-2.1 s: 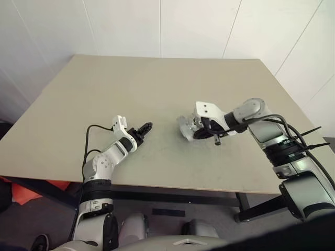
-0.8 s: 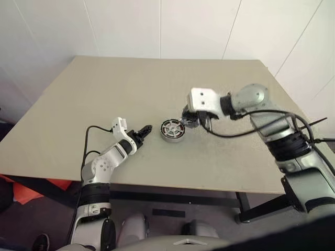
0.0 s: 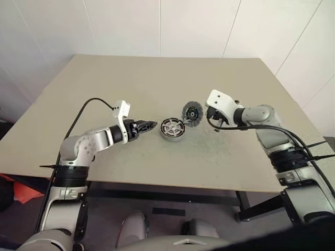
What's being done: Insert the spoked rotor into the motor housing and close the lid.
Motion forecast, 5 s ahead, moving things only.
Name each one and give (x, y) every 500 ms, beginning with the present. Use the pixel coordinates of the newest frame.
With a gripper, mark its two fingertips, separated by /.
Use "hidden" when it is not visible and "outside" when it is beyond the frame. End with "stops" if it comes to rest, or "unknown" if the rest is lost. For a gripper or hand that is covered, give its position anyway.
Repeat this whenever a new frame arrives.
round gray hinged lid: (192, 114) (180, 118) (173, 127) stops
left gripper: (157, 123)/(155, 125) (156, 123)/(154, 126) (151, 123)/(150, 126) (150, 123)/(148, 126) (152, 122)/(150, 125) (152, 122)/(150, 125) (151, 122)/(150, 125) (151, 125)/(149, 128) (153, 125)/(152, 128) (169, 118)/(167, 122) (170, 119)/(168, 122)
right gripper: (207, 114)/(208, 107) (180, 113)/(184, 109) (168, 126)/(171, 120) (167, 127)/(172, 119) (168, 127)/(176, 116) (166, 131)/(176, 118) (165, 129)/(174, 117) (164, 128)/(174, 117) (164, 129)/(174, 117) (164, 129)/(173, 117) (166, 129)/(176, 116)

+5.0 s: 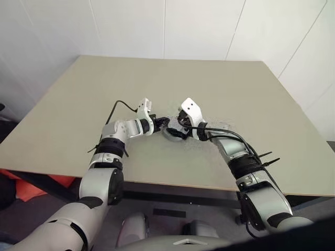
round gray motor housing: (174, 130) (179, 132) (187, 137) (187, 137) (183, 136) (179, 136) (177, 133) (173, 118) (166, 100) (166, 95) (167, 94)
round gray hinged lid: (174, 127) (179, 129) (187, 134) (187, 134) (183, 133) (179, 133) (177, 130) (173, 115) (166, 97) (166, 92) (167, 90)
left gripper: (170, 119)/(168, 122) (175, 122)/(173, 125) (181, 126)/(179, 129) (179, 128)/(178, 130) (175, 128)/(173, 130) (172, 125)/(170, 128) (168, 121)/(167, 124) (149, 107)/(148, 110) (143, 106)/(141, 109) (149, 90)/(150, 103) (155, 81)/(159, 99)
right gripper: (166, 129)/(176, 116) (171, 125)/(182, 111) (184, 117)/(195, 106) (187, 131)/(192, 131) (183, 126)/(191, 135) (174, 125)/(183, 137) (175, 125)/(181, 134) (174, 109)/(179, 120) (168, 91)/(173, 104) (167, 85)/(173, 99) (168, 84)/(173, 97)

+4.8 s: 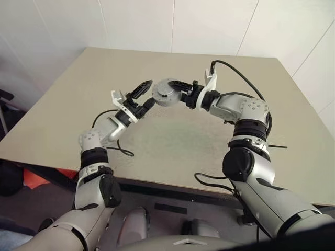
round gray motor housing: (167, 93) (167, 94) (168, 94) (169, 92) (157, 97) (136, 108) (121, 116) (116, 117) (111, 117) (106, 118) (104, 118)
round gray hinged lid: (167, 90) (167, 91) (168, 91) (169, 89) (157, 94) (136, 105) (121, 113) (116, 114) (111, 115) (105, 115) (104, 115)
left gripper: (152, 81)/(157, 98) (159, 83)/(162, 100) (161, 85)/(164, 100) (162, 87)/(164, 99) (151, 94)/(152, 104) (131, 104)/(132, 114) (120, 105)/(123, 118) (132, 90)/(140, 103) (144, 75)/(157, 88) (156, 80)/(171, 72) (145, 92)/(162, 92)
right gripper: (168, 83)/(173, 97) (168, 84)/(173, 97) (168, 84)/(174, 97) (169, 82)/(174, 95) (170, 83)/(177, 96) (171, 87)/(180, 99) (171, 91)/(181, 100) (177, 99)/(188, 96) (183, 106)/(195, 91) (250, 87)/(275, 66) (237, 95)/(254, 82)

